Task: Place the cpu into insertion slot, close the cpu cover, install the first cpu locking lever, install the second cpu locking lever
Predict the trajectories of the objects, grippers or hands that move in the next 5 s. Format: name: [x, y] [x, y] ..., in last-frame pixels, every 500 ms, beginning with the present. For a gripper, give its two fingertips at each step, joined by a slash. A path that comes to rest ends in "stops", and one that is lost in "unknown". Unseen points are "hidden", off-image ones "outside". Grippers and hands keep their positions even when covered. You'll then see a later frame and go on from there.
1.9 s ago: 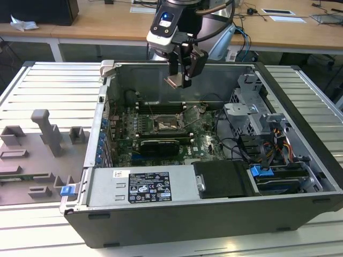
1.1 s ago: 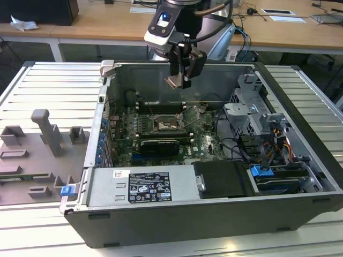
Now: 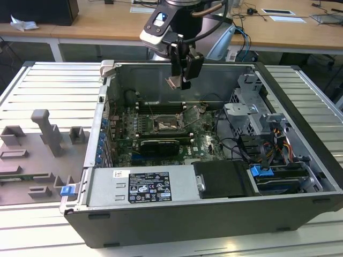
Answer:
silver CPU chip: [177, 82] [177, 82] [177, 82] [177, 84] [177, 85] [177, 86] [177, 87] [177, 88] stops
gripper: [184, 90]/[176, 79] [184, 91]/[176, 79] [184, 91]/[177, 80] [184, 92]/[177, 81] [184, 93]/[176, 82] [184, 95]/[176, 84] [183, 96]/[176, 85] [183, 97]/[176, 86] stops

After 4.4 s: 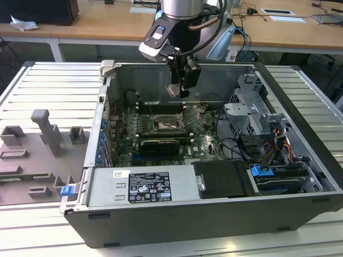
gripper: [183, 98]/[176, 87] [183, 99]/[176, 88] [183, 100]/[176, 88] [183, 100]/[176, 89] [183, 101]/[176, 90] [182, 103]/[175, 92] [182, 103]/[175, 92] stops

